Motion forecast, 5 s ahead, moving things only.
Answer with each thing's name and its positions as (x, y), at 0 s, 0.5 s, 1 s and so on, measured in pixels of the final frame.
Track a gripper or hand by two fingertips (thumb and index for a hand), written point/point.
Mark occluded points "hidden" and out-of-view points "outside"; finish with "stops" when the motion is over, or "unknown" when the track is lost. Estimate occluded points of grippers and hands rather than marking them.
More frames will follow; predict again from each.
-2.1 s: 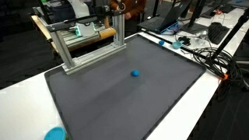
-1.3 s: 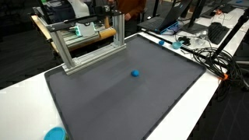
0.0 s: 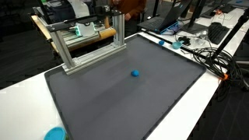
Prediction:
gripper: (96, 1)/(111, 0) (98, 2)/(112, 2) (99, 6)/(112, 5) (99, 7)/(112, 5) (100, 2)/(113, 1) (101, 4)/(115, 3) (100, 8)/(113, 7) (98, 11)/(112, 10) (97, 12)/(110, 10) (96, 10)/(110, 8) (98, 7)/(112, 7)

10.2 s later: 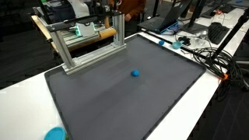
gripper: (101, 11)/(115, 10) (102, 12)/(113, 11) (99, 11)/(111, 10) (100, 10)/(111, 9) (100, 10)/(111, 9) (101, 10)/(111, 10) (101, 12)/(111, 11) stops

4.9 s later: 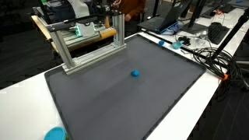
wooden roller: (107, 29) (108, 29) (108, 29) (111, 29) (118, 29) (125, 28) (128, 29) (139, 32) (147, 41) (143, 48) (139, 55)
human hand on the left: (118, 3)/(116, 6) (118, 3)/(116, 6) (118, 3)/(116, 6) (117, 3)/(115, 6) (115, 4)/(114, 7) (113, 6)/(112, 9) (117, 3)/(115, 5) (117, 14)/(114, 16) (111, 20)/(108, 23) outside outside
gripper: (102, 13)/(109, 12) (100, 13)/(112, 10) (102, 13)/(110, 11) (102, 13)/(109, 11) (113, 9)/(119, 8) (121, 6)/(129, 6) (122, 9)/(130, 8) (137, 7)/(143, 5) (145, 25)/(152, 22) (144, 34)/(150, 31) (139, 39)/(145, 35)

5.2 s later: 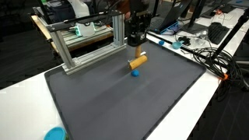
wooden roller: (138, 58) (133, 58) (133, 61) (134, 62) (136, 63) (136, 65) (133, 66) (132, 64) (133, 61) (134, 63) (135, 65)
gripper: (135, 42)/(142, 39) (129, 41)/(136, 38) (129, 46)/(136, 43) (132, 46)/(138, 43) (134, 49)/(140, 46) (133, 51)/(140, 48) (131, 52)/(137, 50) (130, 53)/(136, 50) (130, 45)/(137, 42) (131, 50)/(137, 46) (133, 53)/(139, 50)

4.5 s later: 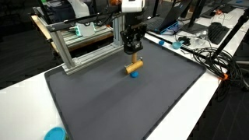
wooden roller: (134, 63) (135, 65) (135, 66) (136, 67) (137, 67) (137, 68) (138, 68) (139, 68) (141, 70) (142, 72) (144, 76)
blue dough lump: (134, 74) (134, 75) (135, 75) (135, 75) (136, 76) (136, 76) (137, 76) (137, 77) (139, 78) (140, 79) (141, 80)
human hand on the left: outside outside (123, 5)/(120, 8) (123, 7)/(121, 9) (123, 8)/(121, 11) (123, 10)/(121, 12) outside outside (123, 11)/(121, 13) (122, 12)/(120, 14) (120, 9)/(118, 11)
gripper: (131, 50)/(137, 47) (133, 53)/(139, 50) (133, 53)/(139, 50) (134, 54)/(140, 51) (135, 54)/(141, 51) (135, 55)/(141, 52) (135, 55)/(142, 52) (135, 57)/(142, 53) (139, 57)/(145, 54) (140, 58)/(147, 55) (141, 62)/(148, 60)

